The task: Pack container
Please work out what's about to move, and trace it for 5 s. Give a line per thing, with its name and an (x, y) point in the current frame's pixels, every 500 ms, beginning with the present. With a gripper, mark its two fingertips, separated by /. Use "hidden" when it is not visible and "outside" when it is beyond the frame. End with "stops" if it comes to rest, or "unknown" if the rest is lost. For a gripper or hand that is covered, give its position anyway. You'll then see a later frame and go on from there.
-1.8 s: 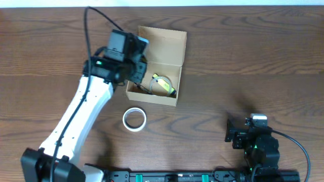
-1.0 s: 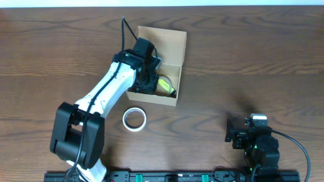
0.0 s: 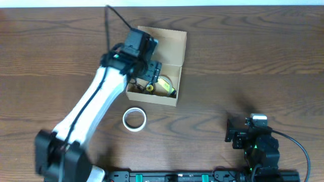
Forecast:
white tape roll: (135, 119) (135, 119) (135, 119) (135, 119) (135, 119) (135, 119) (136, 120) (137, 119) (141, 96) (149, 67) (152, 74)
robot's left gripper: (139, 66)/(158, 72) (119, 94)/(147, 96) (113, 128)/(136, 117) (116, 133)/(136, 118) (122, 134)/(138, 117) (124, 137)/(137, 122) (132, 129)/(133, 128) (129, 132)/(129, 132) (124, 102)/(125, 102) (137, 65)/(137, 65) (140, 73)/(140, 73)

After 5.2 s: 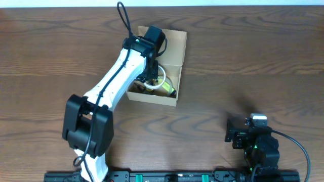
white tape roll: (154, 77) (150, 79) (146, 80) stops
robot's left gripper: (142, 77)/(142, 77) (144, 79)/(146, 79) (142, 76)/(151, 76) (130, 61)/(156, 61) (104, 64)/(135, 63) (110, 66)/(141, 65) (112, 69)/(143, 68) (118, 60)/(148, 58) (105, 52)/(133, 44) (99, 35)/(101, 33) (113, 46)/(113, 46)
robot's right gripper: (229, 120)/(255, 121) (229, 120)/(255, 121) (229, 120)/(255, 121) (229, 120)/(255, 121) (229, 120)/(255, 121) (229, 120)/(255, 121) (227, 115)/(253, 115) (248, 85)/(283, 81) (226, 68)/(255, 63) (221, 48)/(221, 48) (203, 55)/(203, 55)

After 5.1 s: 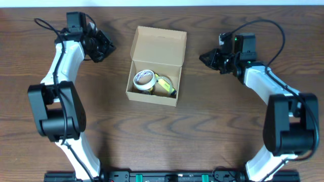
cardboard box with hinged lid: (156, 66) (156, 66) (156, 66) (158, 65) (157, 70) (155, 78) (153, 85) stops
robot's left gripper: (115, 48)/(115, 48) (127, 51)/(127, 51) (135, 50)/(135, 50) (140, 49)/(140, 49) (138, 46)/(139, 46) (135, 54)/(135, 54) (128, 57)/(128, 56) (115, 51)/(116, 51) (105, 43)/(105, 43) (104, 44)/(104, 44) (93, 46)/(113, 39)
robot's right gripper: (200, 57)/(200, 57) (194, 56)/(194, 56) (187, 55)/(187, 55) (183, 46)/(183, 46) (179, 34)/(179, 34) (171, 43)/(171, 43) (172, 54)/(172, 54) (157, 80)/(157, 80) (162, 91)/(162, 91) (162, 92)/(162, 92) (158, 85)/(171, 79)

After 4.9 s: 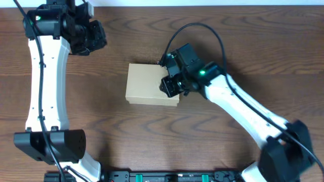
robot's left gripper: (102, 44)/(105, 43) (83, 52)/(110, 44) (63, 93)/(96, 86) (70, 146)/(101, 140) (70, 158)/(98, 149) (60, 136)/(89, 126) (78, 129)/(104, 122) (83, 130)/(108, 126) stops
robot's right gripper: (160, 88)/(164, 87) (179, 83)/(200, 69) (227, 106)/(255, 92) (230, 121)/(259, 106) stops

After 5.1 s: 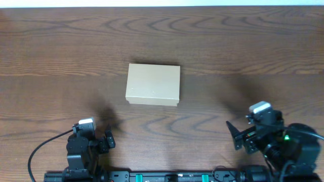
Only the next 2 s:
robot's right gripper: (228, 122)/(256, 109) (222, 124)/(248, 116) (224, 122)/(249, 120) stops

